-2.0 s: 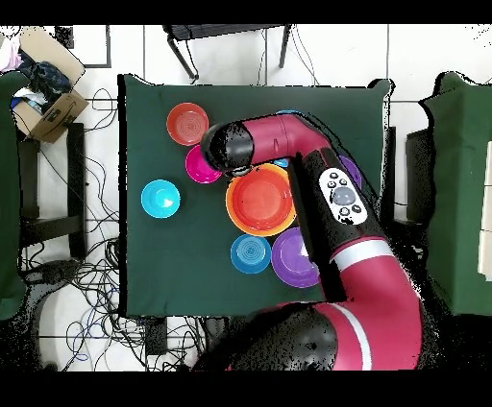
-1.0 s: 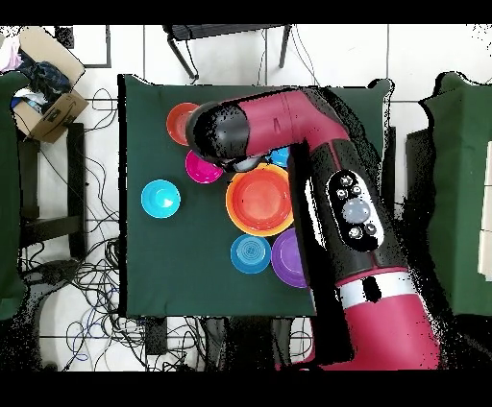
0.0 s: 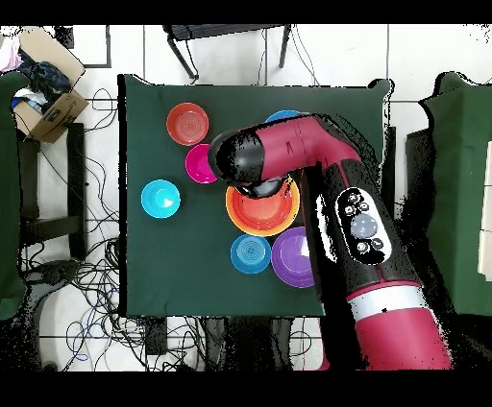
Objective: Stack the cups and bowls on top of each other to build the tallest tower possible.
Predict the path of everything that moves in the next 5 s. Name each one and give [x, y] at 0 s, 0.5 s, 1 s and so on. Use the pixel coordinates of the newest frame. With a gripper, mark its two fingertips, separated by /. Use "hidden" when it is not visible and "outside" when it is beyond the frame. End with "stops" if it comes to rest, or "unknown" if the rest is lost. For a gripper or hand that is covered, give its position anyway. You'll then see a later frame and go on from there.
gripper: [266, 180]/[266, 180] [266, 187]/[266, 187] [264, 195]/[264, 195] [260, 200]/[260, 200] [262, 203]/[262, 203] [255, 207]/[266, 197] [251, 205]/[263, 196] [239, 196]/[252, 187] [209, 175]/[222, 166] [202, 161]/[215, 153] [215, 160]/[228, 153]

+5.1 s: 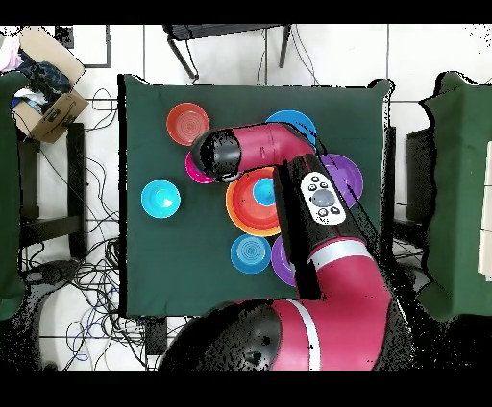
gripper: [215, 160]/[228, 153] [219, 159]/[232, 152] [215, 158]/[228, 152] [216, 163]/[229, 157] [215, 170]/[228, 164] [215, 169]/[228, 164] [215, 170]/[228, 164] [214, 168]/[227, 163] [213, 169]/[226, 163] [213, 170]/[225, 165] [214, 167]/[220, 164]

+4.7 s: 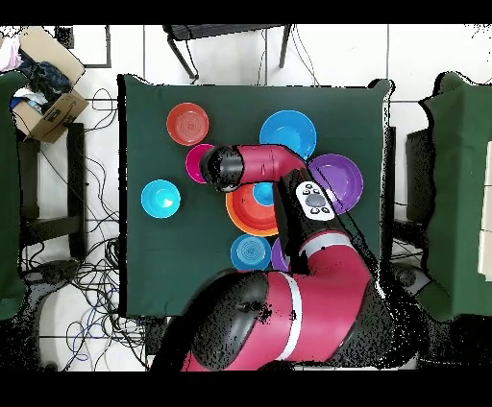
pink bowl: [204, 164] [201, 169] [199, 167] [197, 163] [195, 163] [204, 165] [238, 172] [269, 184] [271, 184] [266, 182] [263, 181]
gripper: [213, 170]/[225, 165] [214, 161]/[215, 161] [213, 159]/[213, 159] [212, 154]/[212, 154] [210, 156]/[210, 156] [224, 161]/[224, 161] [256, 170]/[256, 170] [284, 183]/[284, 183] [287, 182]/[287, 182] [281, 178]/[281, 178] [276, 177]/[276, 177]

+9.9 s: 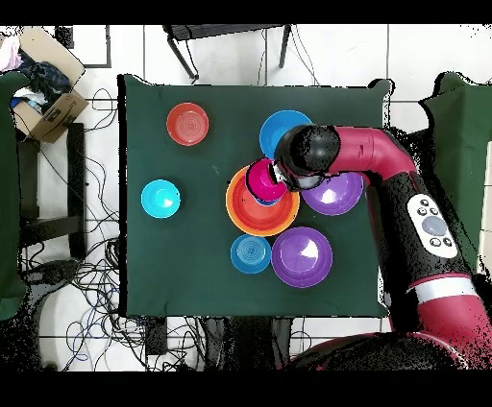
pink bowl: [269, 180] [270, 181] [269, 182] [268, 181] [268, 181] [268, 182] [269, 186] [269, 192] [269, 195] [268, 196] [265, 199]
gripper: [282, 175]/[282, 175] [284, 179]/[284, 179] [282, 174]/[282, 174] [282, 175]/[282, 175] [282, 175]/[282, 175] [281, 176]/[281, 176] [281, 181]/[281, 181] [282, 188]/[282, 188] [282, 190]/[282, 190] [281, 191]/[281, 191] [278, 194]/[278, 194]

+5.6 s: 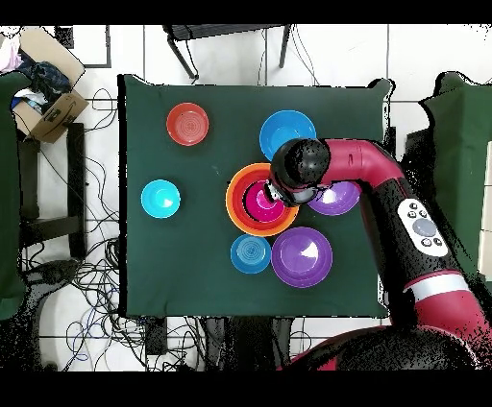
pink bowl: [264, 200] [263, 194] [268, 182] [268, 190] [266, 185] [266, 186] [268, 187] stops
gripper: [277, 195]/[277, 195] [276, 194]/[276, 194] [270, 194]/[283, 189] [270, 193]/[283, 188] [268, 192]/[281, 187] [268, 192]/[281, 187] [269, 192]/[283, 187] [274, 194]/[287, 189] [276, 194]/[289, 189] [278, 193]/[291, 188] [283, 189]/[296, 184]

